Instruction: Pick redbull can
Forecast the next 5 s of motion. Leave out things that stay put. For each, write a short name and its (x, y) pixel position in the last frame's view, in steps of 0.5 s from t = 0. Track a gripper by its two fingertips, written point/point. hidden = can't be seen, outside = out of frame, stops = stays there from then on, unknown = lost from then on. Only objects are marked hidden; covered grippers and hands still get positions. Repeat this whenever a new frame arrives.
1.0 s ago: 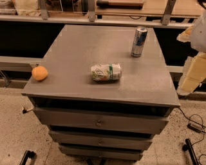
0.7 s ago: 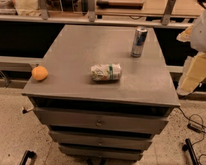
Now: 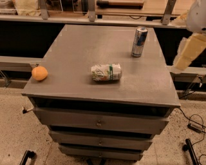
robot gripper: (175, 71)/(172, 23) (168, 55)/(171, 14) (166, 49)/(170, 9) (162, 46)/(174, 7) (157, 42)/(179, 7) (149, 37)/(170, 10) (142, 33)/(160, 14) (140, 38)/(156, 19) (137, 43)/(153, 25) (134, 43)/(146, 28) (133, 40)/(140, 30)

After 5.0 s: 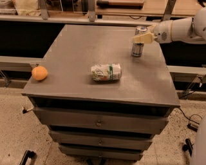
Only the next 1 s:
blue and silver Red Bull can: (139, 42) (137, 37) (129, 28)
robot gripper: (133, 40)/(140, 30) (130, 35)/(135, 27) (121, 26)/(127, 18)

